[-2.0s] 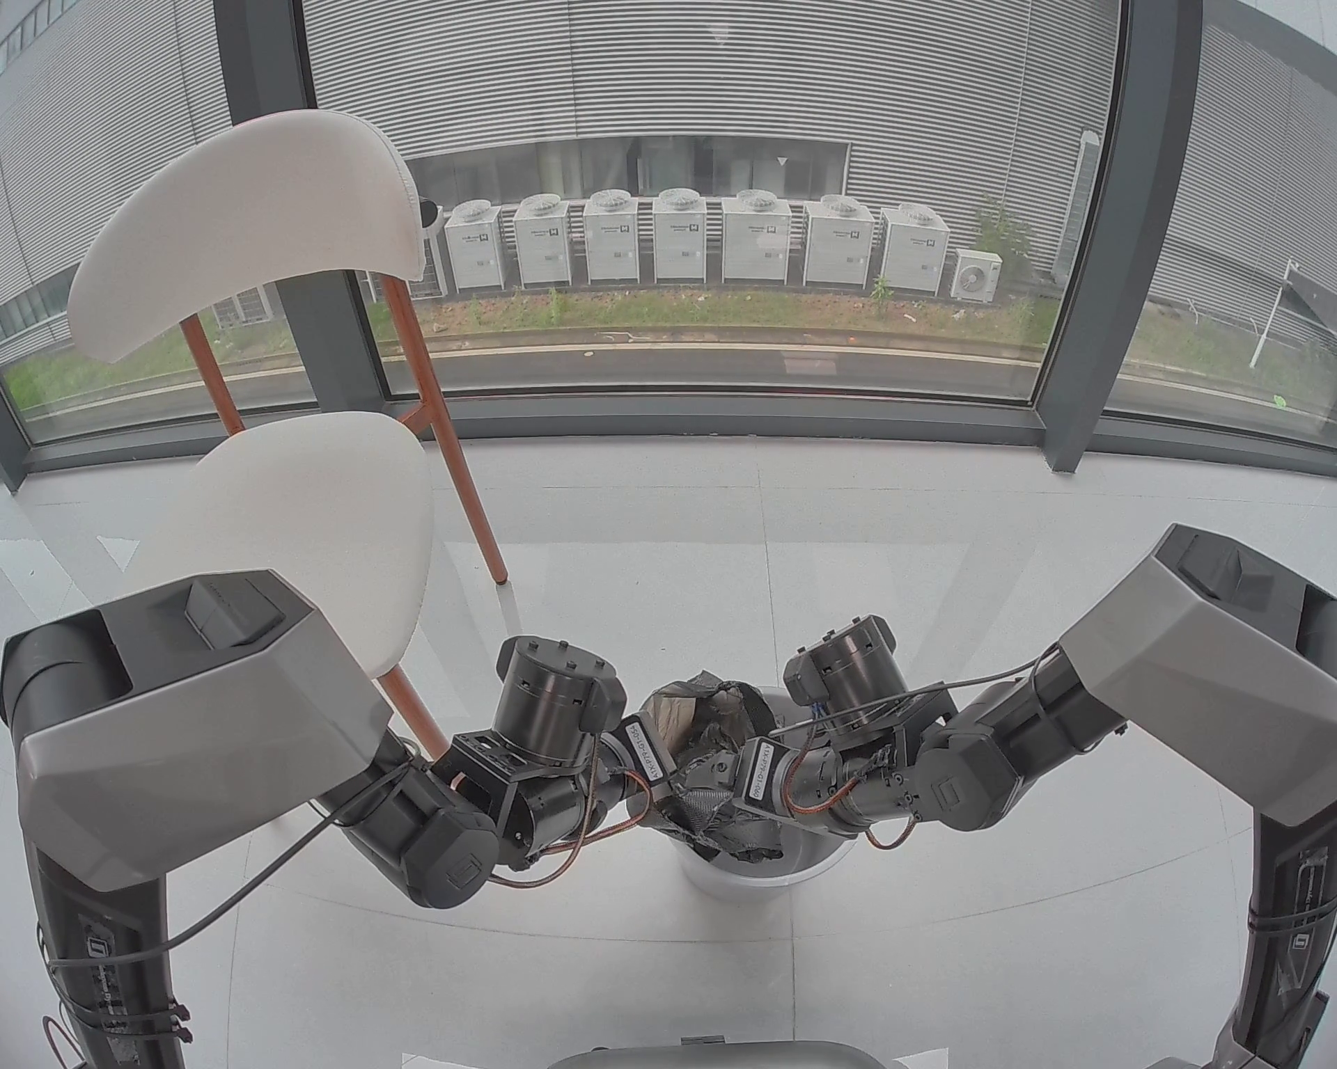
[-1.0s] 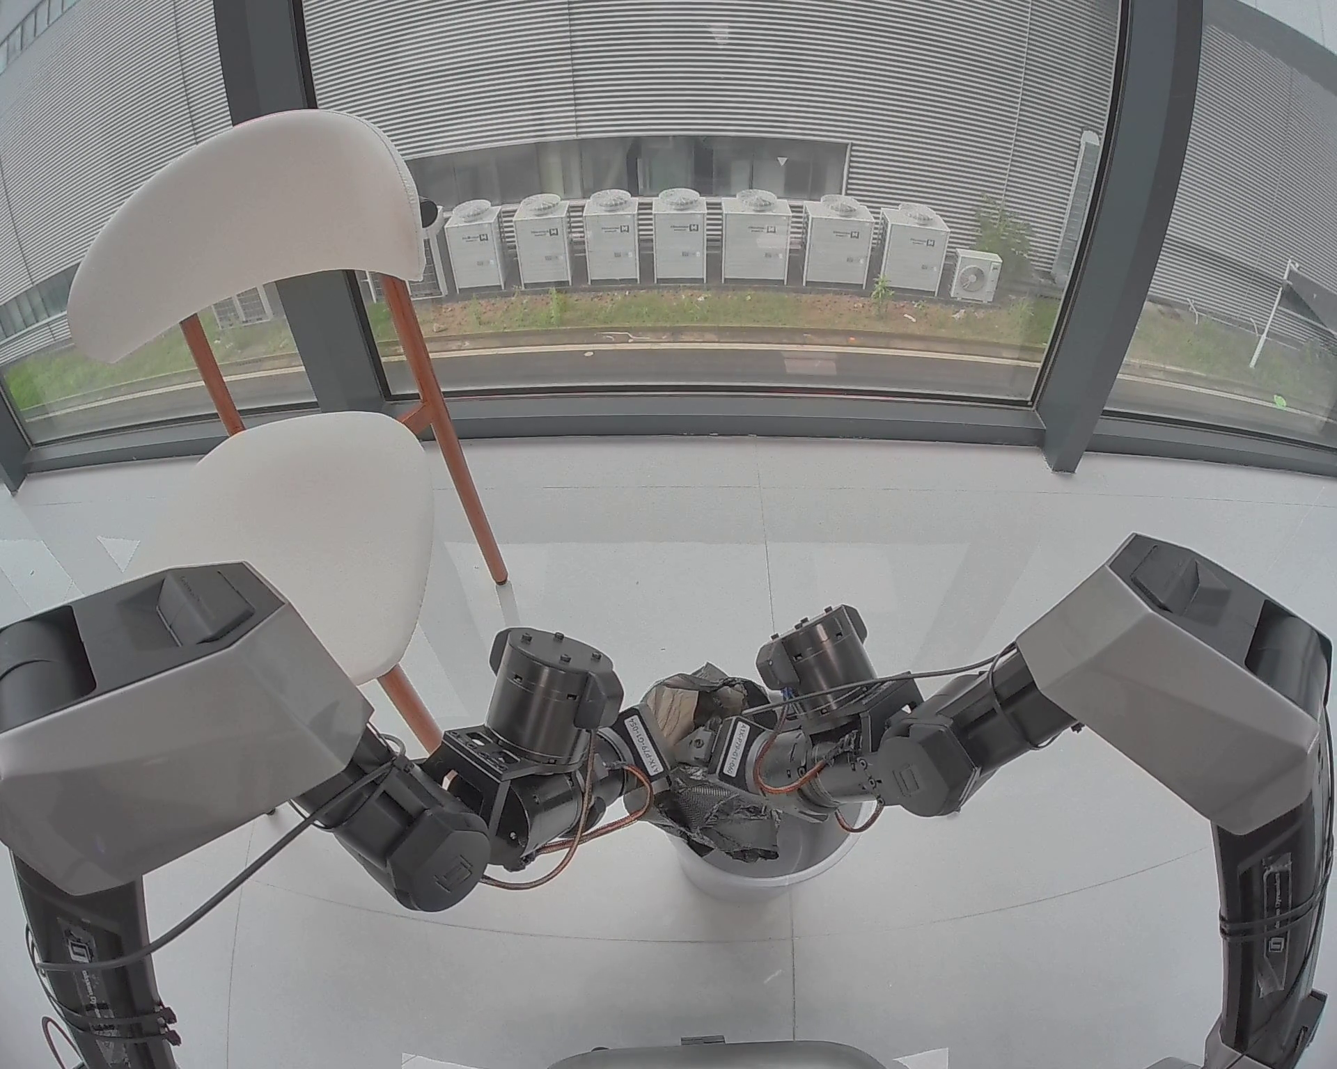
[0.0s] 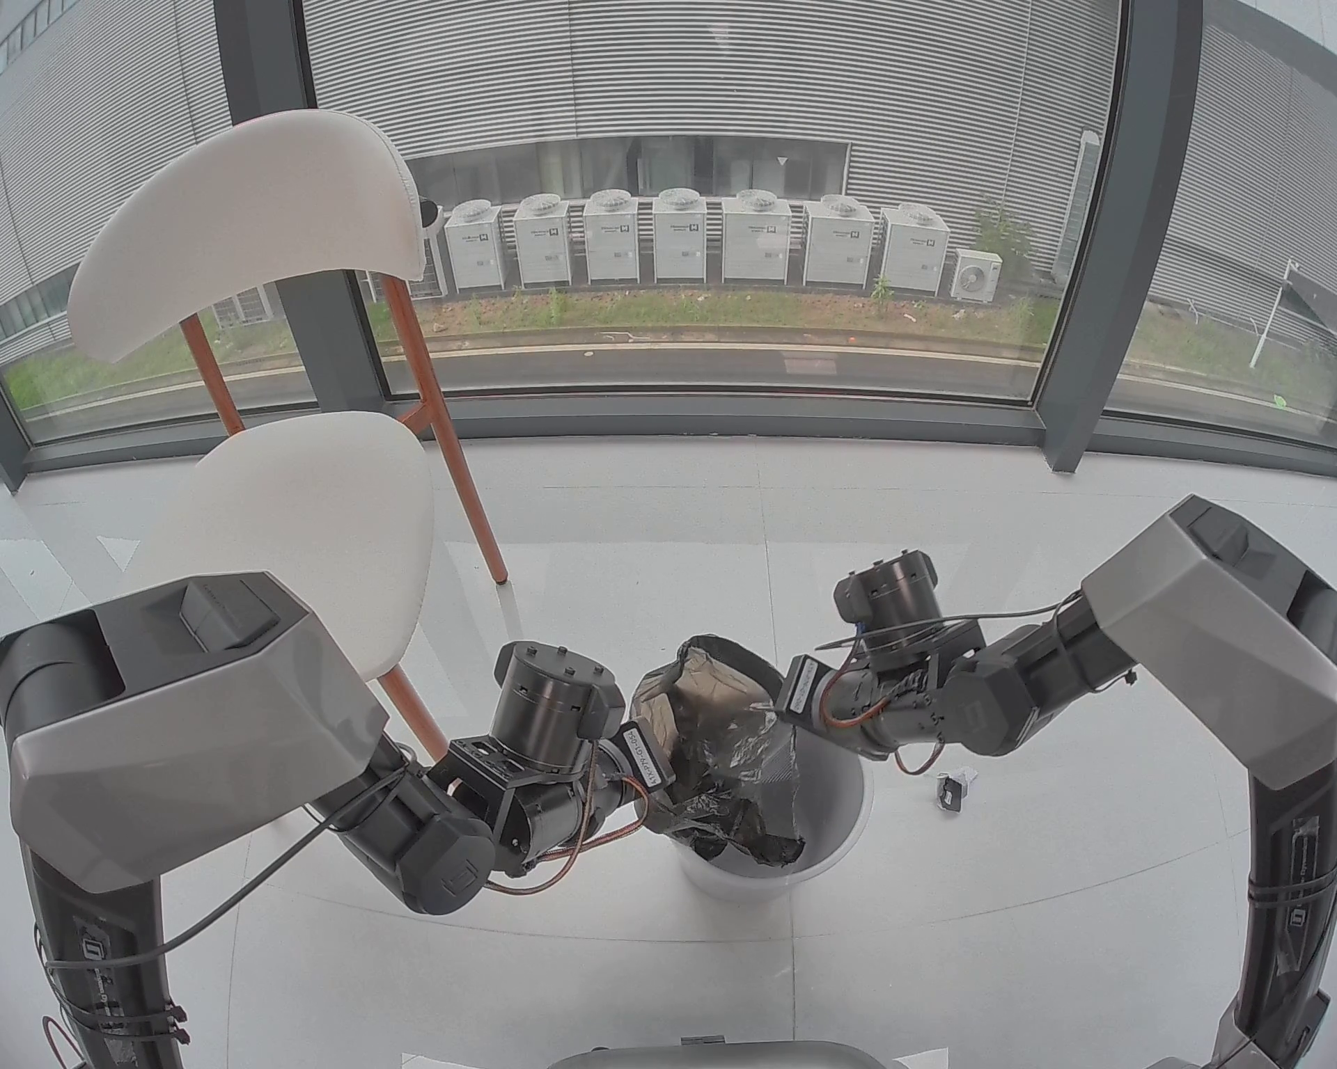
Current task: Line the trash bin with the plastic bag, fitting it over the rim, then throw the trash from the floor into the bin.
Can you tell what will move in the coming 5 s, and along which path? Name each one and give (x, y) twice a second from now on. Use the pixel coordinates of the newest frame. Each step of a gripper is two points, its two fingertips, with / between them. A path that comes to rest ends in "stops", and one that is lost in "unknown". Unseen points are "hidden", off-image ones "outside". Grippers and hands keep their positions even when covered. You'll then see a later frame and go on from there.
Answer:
black plastic trash bag: (723, 750) (769, 718) (781, 718) (781, 718) (766, 731) (751, 743) (735, 756) stops
robot's left gripper: (634, 751)/(638, 749) (639, 738)/(643, 736) (628, 728)/(632, 726) (628, 729)/(632, 727) (625, 723)/(629, 721) (624, 734)/(628, 732) stops
robot's right gripper: (784, 708)/(788, 710) (850, 603)/(853, 605) (885, 587)/(888, 588) (882, 592)/(885, 593) (883, 595)/(886, 597) (904, 603)/(907, 604) (895, 674)/(900, 675) (818, 694)/(882, 719) (790, 704)/(853, 726) (775, 705)/(836, 726) (798, 722)/(801, 723)

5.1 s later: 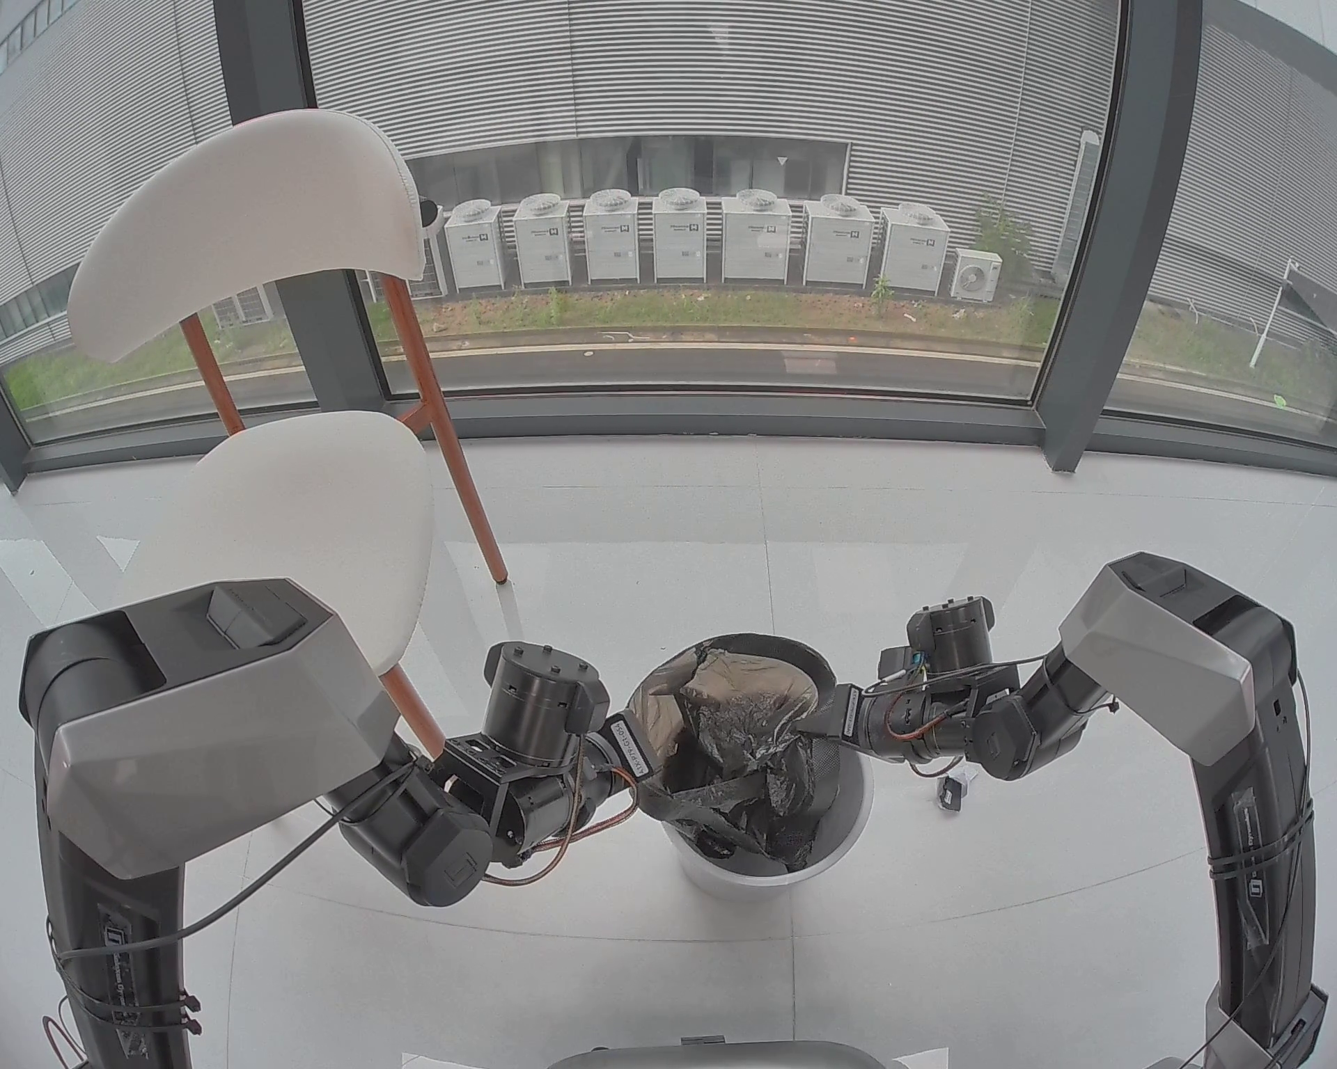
black plastic trash bag: (737, 752) (760, 741) (769, 738) (777, 745) (785, 755) (788, 762) (793, 769) (790, 760) (795, 775) (791, 787) (790, 771)
robot's left gripper: (623, 742)/(627, 741) (630, 747)/(634, 745) (599, 747)/(603, 745) (580, 748)/(583, 746) (595, 754)/(598, 752) (604, 759)/(607, 757) (603, 771)/(607, 769) (606, 737)/(610, 735) (612, 779)/(615, 777) (607, 814)/(611, 812) (623, 762)/(626, 760)
robot's right gripper: (801, 719)/(804, 721) (827, 686)/(830, 687) (866, 669)/(869, 670) (888, 673)/(891, 674) (896, 677)/(899, 678) (904, 690)/(907, 691) (913, 712)/(917, 713) (910, 702)/(914, 703) (909, 714)/(912, 714) (907, 731)/(910, 731) (899, 700)/(903, 701)

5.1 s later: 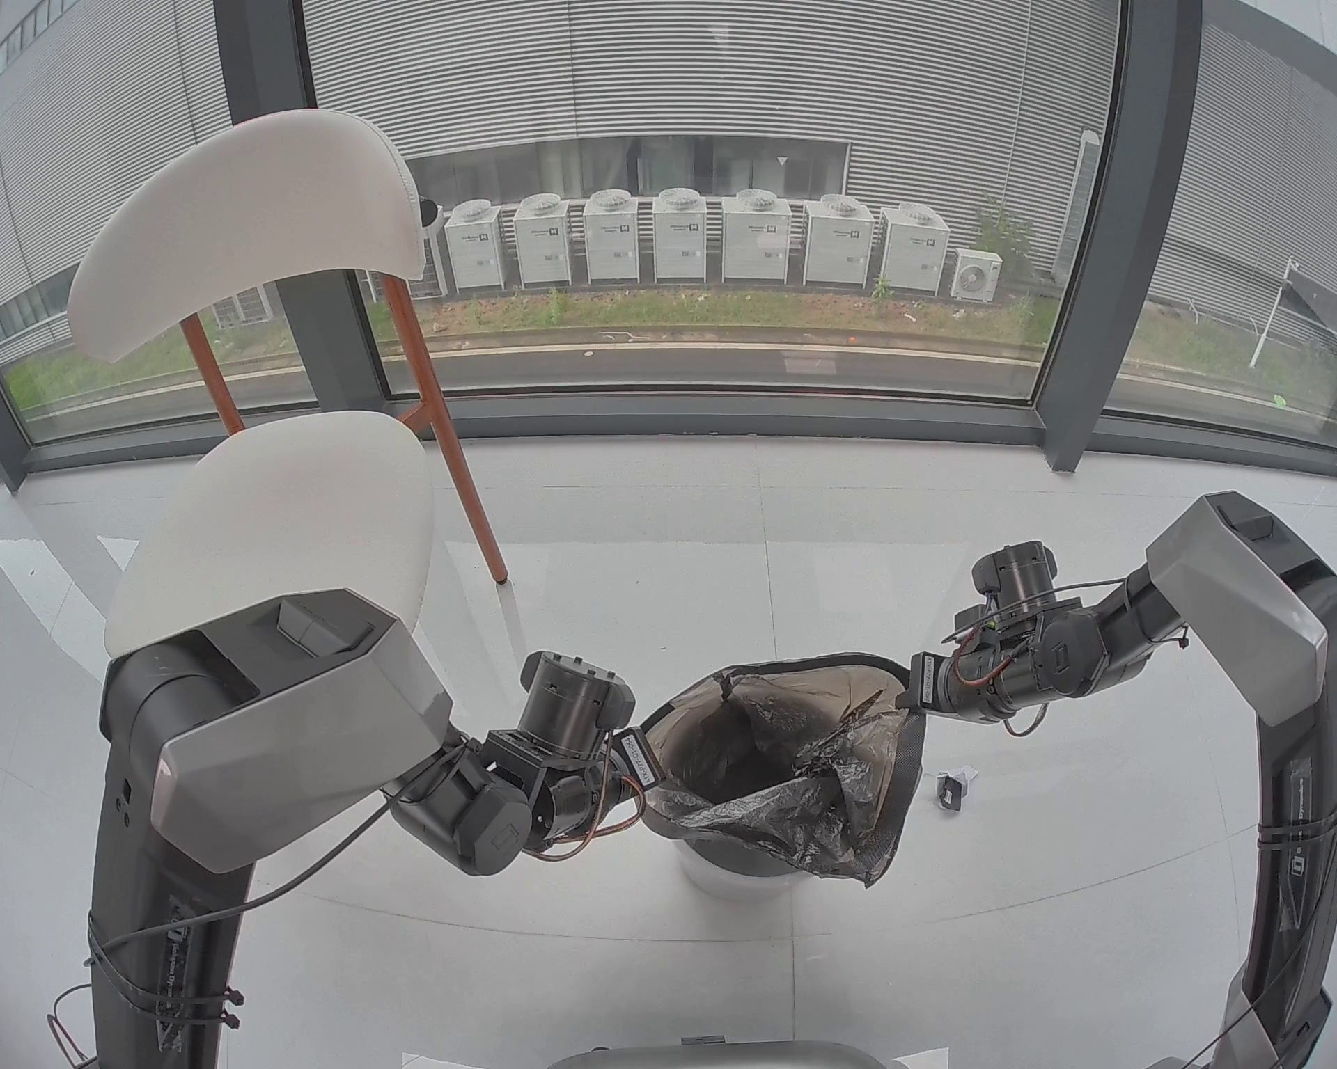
black plastic trash bag: (790, 766) (784, 771) (778, 777) (773, 781) (773, 779) (773, 779) (773, 779) (771, 779) stops
robot's left gripper: (624, 766)/(627, 764) (617, 774)/(621, 772) (620, 764)/(623, 762) (622, 767)/(626, 765) (625, 762)/(629, 760) (627, 761)/(630, 759) (626, 761)/(629, 758) (624, 760)/(628, 758) (622, 756)/(626, 754) (612, 748)/(616, 746) (549, 810)/(633, 760)
robot's right gripper: (899, 697)/(902, 698) (900, 706)/(904, 707) (878, 689)/(928, 700) (862, 694)/(931, 704) (853, 670)/(924, 672) (860, 684)/(928, 688) (840, 710)/(907, 712) (848, 715)/(876, 716) (866, 713)/(869, 713) (866, 701)/(869, 701) (867, 700)/(870, 700)

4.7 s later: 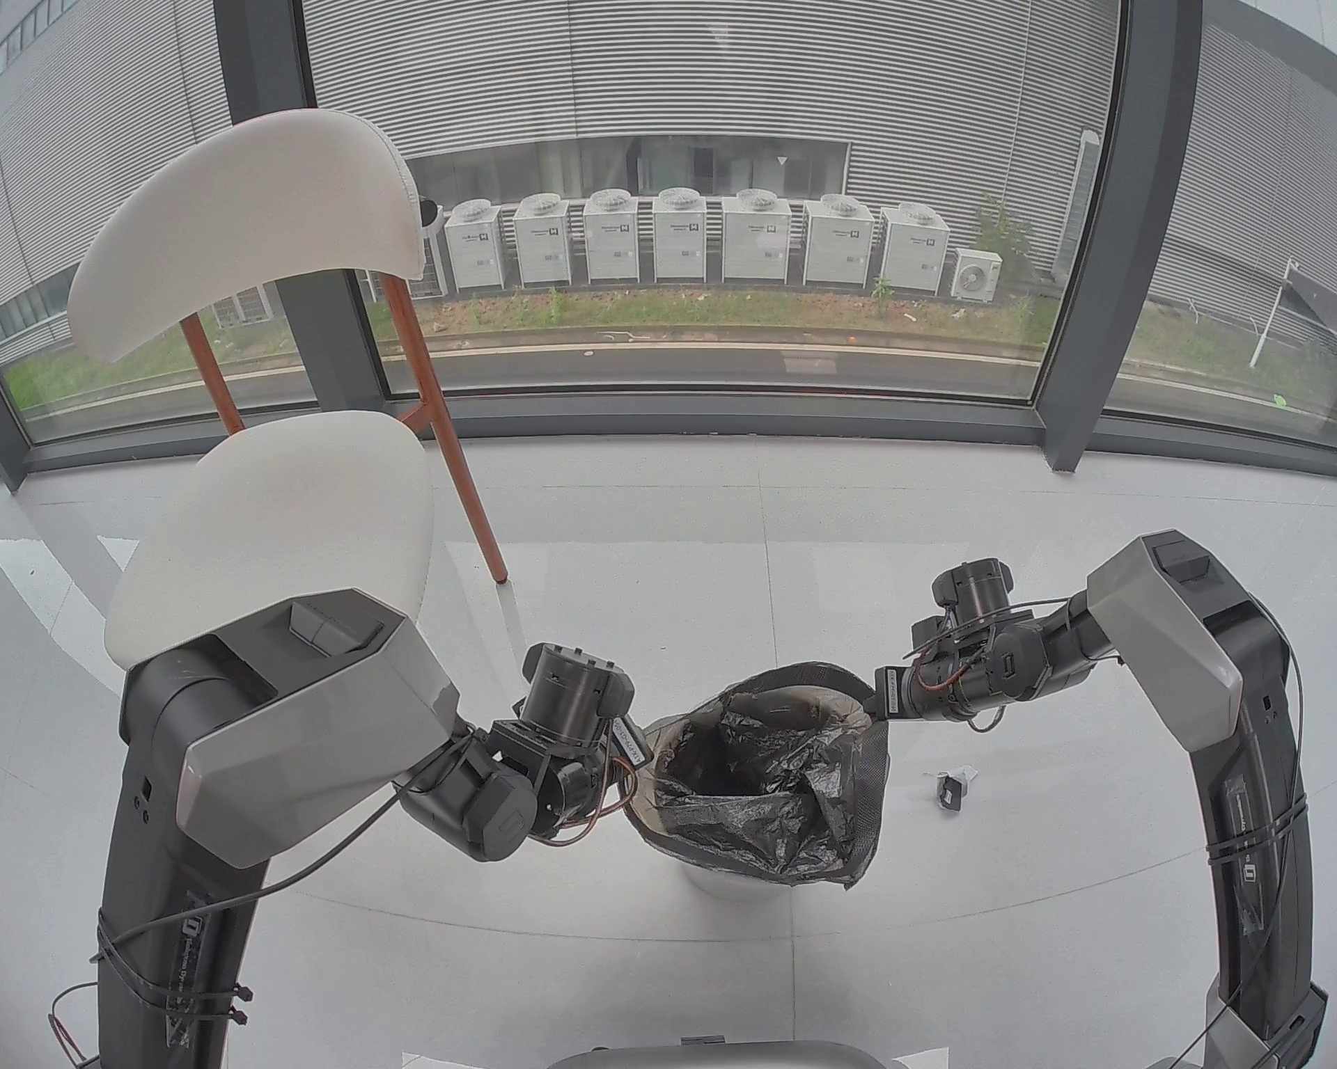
black plastic trash bag: (765, 775) (762, 773) (762, 772) (762, 771) (763, 770) (767, 768) (767, 768) (769, 754) (771, 741) (773, 727) (783, 727)
robot's left gripper: (584, 760)/(631, 731) (585, 841)/(668, 780) (665, 839)/(751, 774) (697, 824)/(786, 773) (680, 819)/(768, 776) (563, 694)/(665, 630) (380, 711)/(481, 639) (377, 756)/(480, 695) (396, 779)/(507, 726) (419, 833)/(538, 796) (482, 836)/(603, 809)
robot's right gripper: (868, 700)/(871, 701) (865, 699)/(868, 699) (863, 694)/(866, 695) (862, 690)/(865, 691) (863, 696)/(866, 696) (874, 692)/(877, 693) (873, 692)/(876, 693) (874, 691)/(878, 692) (871, 686)/(874, 686) (881, 632)/(885, 633) (901, 635)/(904, 636)

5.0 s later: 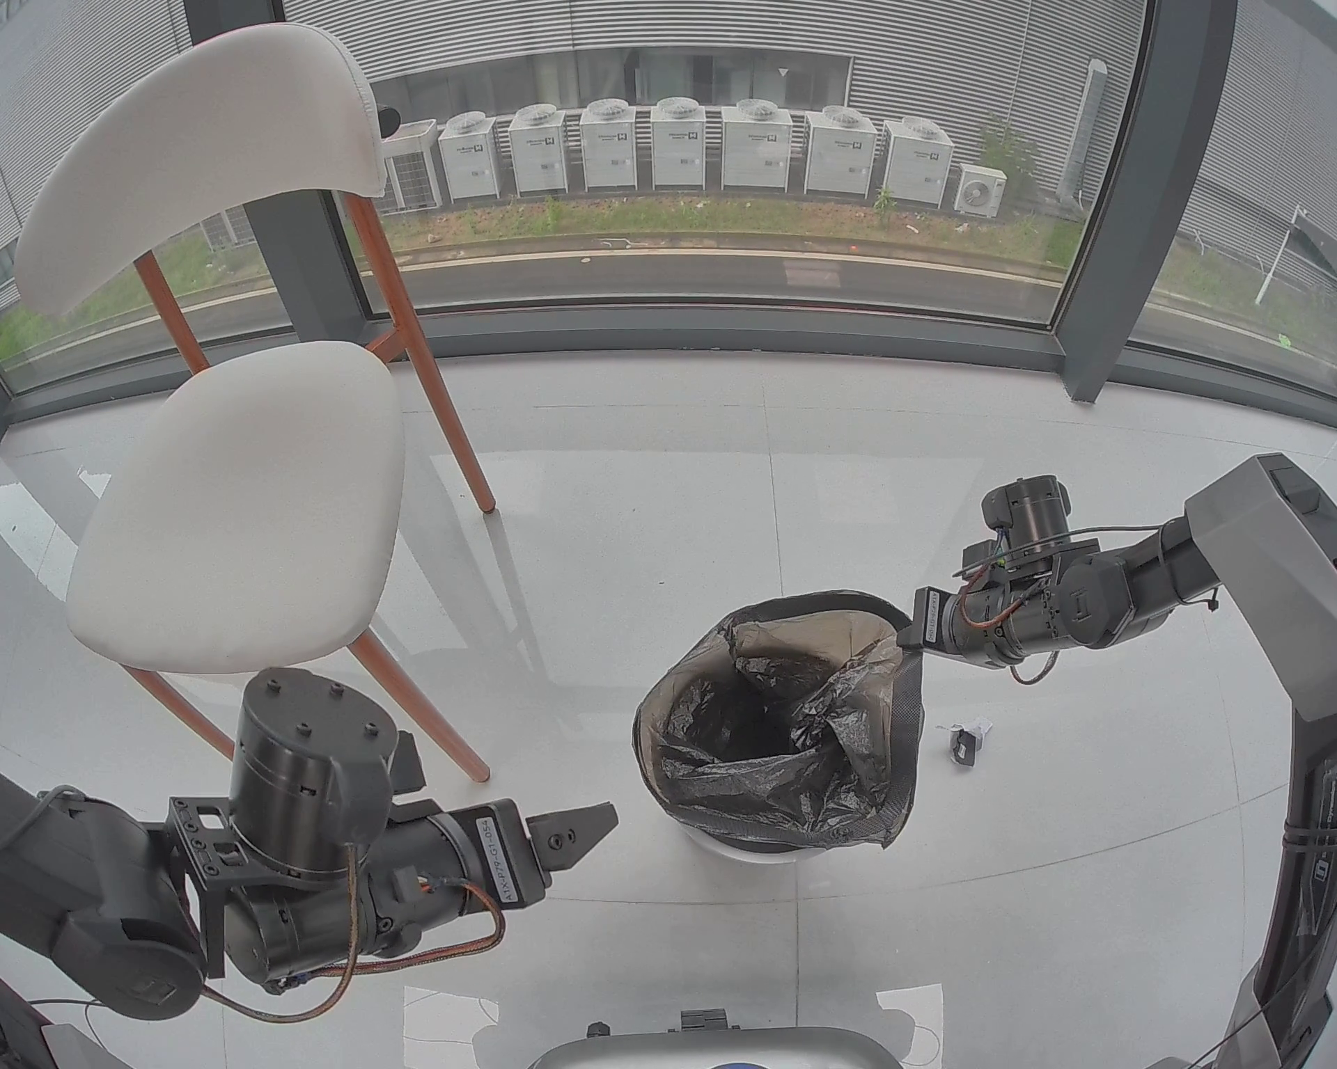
black plastic trash bag: (783, 727) (788, 729) (792, 729) (803, 724) (806, 724) (807, 723) (809, 724) (810, 724) (810, 720) (812, 710) (814, 703)
robot's left gripper: (482, 836)/(603, 809) (411, 841)/(533, 879) (325, 814)/(433, 830) (298, 802)/(408, 820) (170, 854)/(279, 897) (63, 855)/(167, 891) (112, 748)/(208, 751) (312, 758)/(353, 647) (545, 751)/(630, 701) (589, 774)/(683, 754) (610, 738)/(702, 722)
robot's right gripper: (901, 635)/(904, 636) (910, 649)/(914, 649) (915, 645)/(919, 646) (936, 641)/(939, 643) (938, 645)/(941, 646) (936, 642)/(939, 644) (941, 641)/(945, 642) (944, 643)/(948, 644) (937, 632)/(940, 633) (928, 607)/(932, 608) (925, 597)/(929, 598)

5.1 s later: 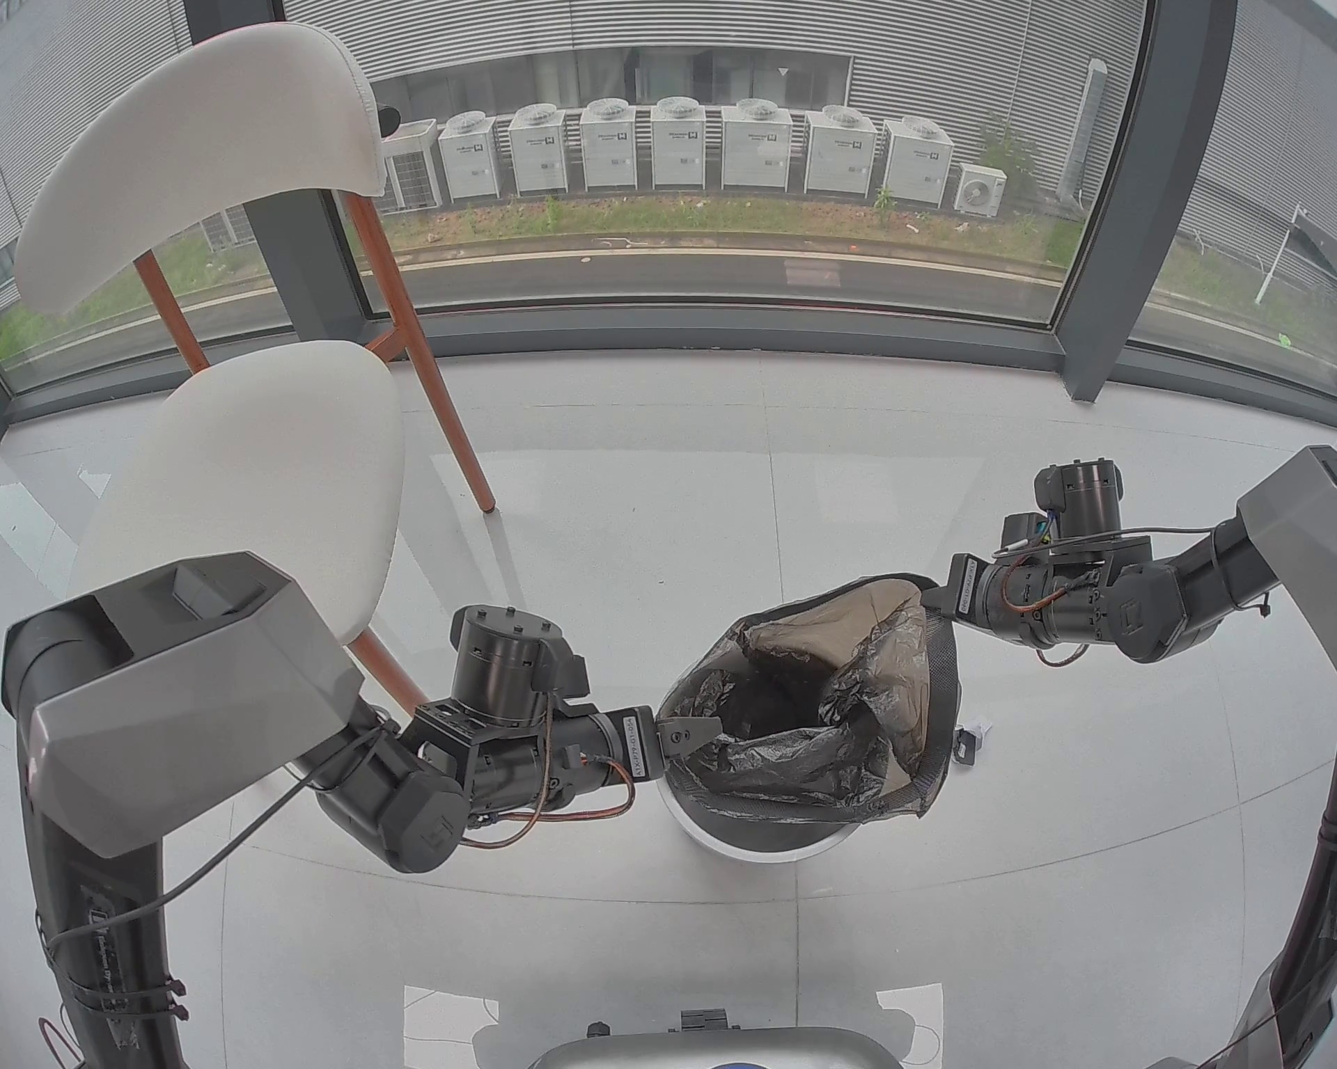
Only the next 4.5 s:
black plastic trash bag: (815, 701) (816, 700) (817, 699) (809, 708) (802, 716) (794, 725) (786, 736) (777, 747) stops
robot's left gripper: (618, 738)/(709, 722) (633, 736)/(722, 720) (637, 739)/(724, 724) (669, 733)/(693, 729) (650, 753)/(655, 752) (633, 725)/(637, 724) (616, 732)/(620, 731) (618, 728)/(622, 727) (626, 724)/(630, 723) (634, 719)/(638, 718)
robot's right gripper: (925, 595)/(928, 596) (917, 587)/(921, 588) (918, 586)/(921, 588) (919, 585)/(923, 586) (923, 582)/(926, 584) (910, 630)/(913, 630) (901, 643)/(904, 643) (900, 641)/(903, 642) (875, 622)/(918, 624) (910, 702)/(982, 709)

